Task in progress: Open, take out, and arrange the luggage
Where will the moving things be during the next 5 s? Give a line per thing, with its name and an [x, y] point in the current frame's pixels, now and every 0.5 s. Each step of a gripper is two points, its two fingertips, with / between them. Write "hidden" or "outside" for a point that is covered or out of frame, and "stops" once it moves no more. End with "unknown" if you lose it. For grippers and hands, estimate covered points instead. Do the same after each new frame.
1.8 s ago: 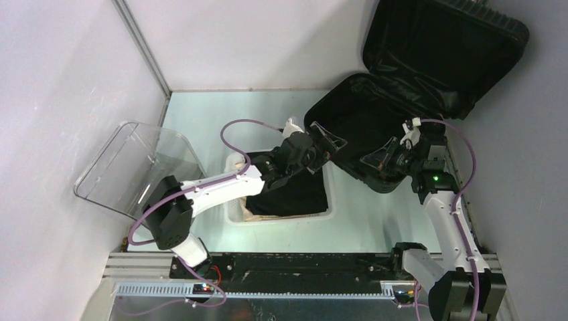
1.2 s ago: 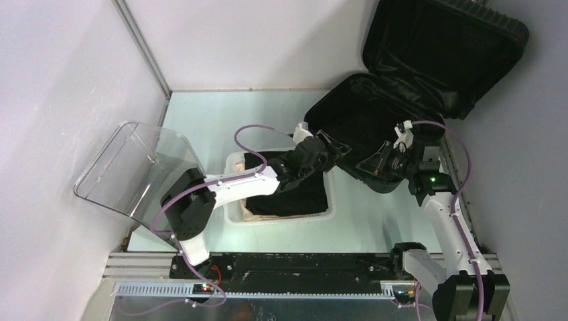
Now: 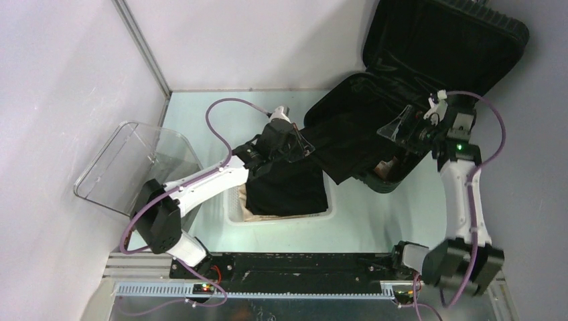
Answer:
left gripper: [315, 148]/[311, 153] [316, 146]/[312, 151] [318, 148]/[311, 153] [320, 149]/[309, 155] [321, 149]/[308, 156] [322, 150]/[307, 157] [321, 149]/[305, 157] [319, 149]/[302, 158] [317, 150]/[299, 159] [315, 148]/[297, 157] [303, 140]/[287, 149]
right gripper: [377, 132]/[398, 144] [382, 123]/[401, 128] [387, 122]/[405, 125] [391, 120]/[409, 123] [394, 121]/[411, 124] [398, 121]/[412, 132] [393, 125]/[407, 152] [387, 130]/[400, 167] [384, 133]/[393, 171] [381, 130]/[391, 159] [379, 112]/[389, 131]

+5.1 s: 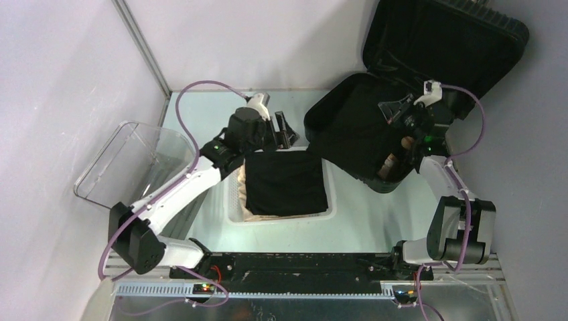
black folded garment: [359, 134] [358, 122] [345, 141] [323, 156] [299, 168] [290, 175] [288, 179] stops
left gripper: [299, 137]/[283, 146] [276, 114]/[257, 127] [271, 122]/[245, 136] [261, 135]/[237, 148] [248, 145]/[230, 159] [247, 162]/[231, 172] [250, 179]/[234, 184] [239, 181]/[233, 184] [242, 190]/[236, 194] [241, 191]/[235, 196] [242, 181]/[236, 190]
right gripper: [378, 105]/[389, 121] [365, 100]/[389, 116] [350, 116]/[383, 124] [322, 129]/[354, 130] [290, 140]/[319, 136] [271, 151]/[296, 145] [259, 160]/[283, 152] [264, 153]/[290, 151] [279, 115]/[306, 123] [308, 113]/[328, 122] [316, 135]/[331, 145]

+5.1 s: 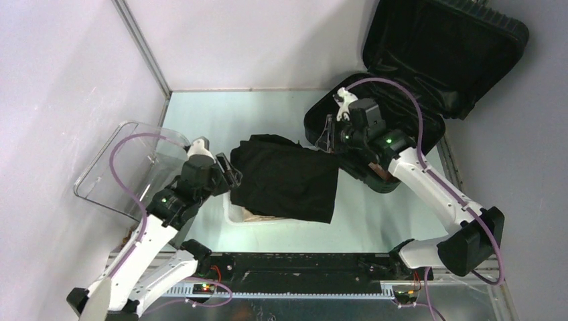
left gripper: [242, 176]/[236, 187] [256, 173]/[248, 181] [265, 177]/[256, 183] [266, 177]/[254, 186] [264, 191]/[250, 199] [243, 176]/[232, 190] [223, 160]/[215, 180] [231, 157]/[214, 180] [219, 166]/[199, 184] [204, 175]/[185, 188] [195, 178]/[181, 185]
right gripper: [316, 145]/[330, 153] [310, 153]/[320, 161] [305, 160]/[314, 168] [308, 168]/[319, 176] [316, 183]/[324, 189] [324, 167]/[331, 176] [332, 152]/[337, 164] [334, 149]/[339, 162] [336, 148]/[342, 161] [339, 146]/[345, 159] [344, 142]/[351, 154]

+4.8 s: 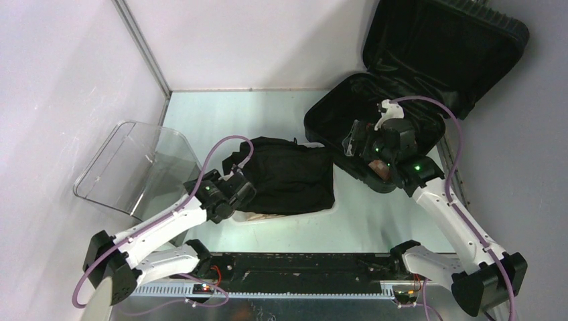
clear acrylic organizer with hinged lid: [145, 178] [140, 176] [139, 176] [139, 176] [138, 176] [137, 175] [132, 170] [129, 165] [125, 159] [117, 157] [115, 156]
left gripper: [200, 176]/[184, 184] [186, 182]/[177, 186] [186, 178]/[180, 182] [182, 177]/[179, 181] [181, 178]/[178, 181] [180, 174]/[177, 178] [173, 150]/[170, 153] [160, 128]/[158, 132] [130, 98]/[127, 102] [80, 84]/[77, 89] [58, 92]/[56, 96]
right gripper: [343, 144]/[349, 156] [348, 138]/[357, 151] [346, 137]/[356, 150] [347, 134]/[358, 148] [347, 133]/[359, 147] [346, 133]/[358, 146] [342, 135]/[356, 146] [341, 134]/[355, 145] [339, 134]/[353, 145] [335, 136]/[349, 146] [332, 136]/[346, 147]

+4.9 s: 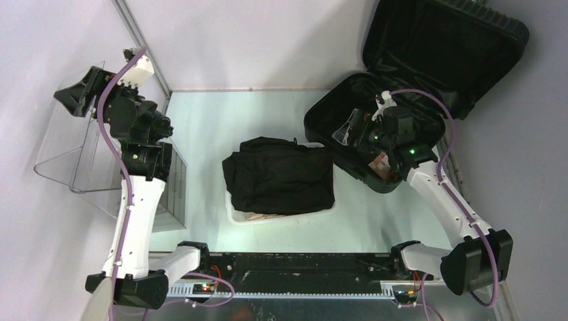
left gripper: [57, 91]/[54, 96] [71, 94]/[68, 99] [85, 97]/[82, 102] [93, 98]/[90, 102] [92, 97]/[89, 101] [90, 100]/[87, 104] [90, 99]/[88, 103] [90, 100]/[87, 105] [89, 99]/[86, 103] [81, 122]/[75, 129] [93, 129]/[64, 135]
right gripper: [332, 136]/[346, 146] [330, 138]/[344, 148] [329, 140]/[343, 150] [307, 142]/[321, 154] [250, 148]/[263, 166] [191, 160]/[196, 185] [152, 168]/[155, 197] [143, 184]/[144, 204] [154, 192]/[155, 197] [161, 197]/[162, 202] [161, 201]/[162, 206]

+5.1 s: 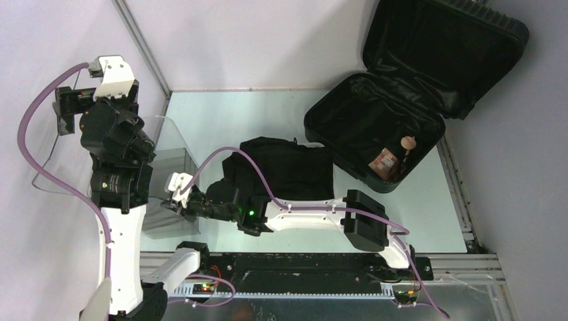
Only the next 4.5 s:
left gripper: [99, 129]/[60, 135] [120, 113]/[60, 122] [138, 107]/[64, 114] [148, 119]/[68, 119] [184, 134]/[118, 120] [231, 154]/[191, 147] [275, 173]/[258, 186] [279, 167]/[263, 183] stops
right gripper: [161, 202]/[162, 207] [159, 202]/[161, 207] [158, 201]/[160, 206] [170, 195]/[180, 207] [252, 141]/[261, 157] [328, 117]/[340, 129] [378, 129]/[395, 130] [381, 141]/[399, 139] [382, 148]/[400, 143] [380, 160]/[398, 155]

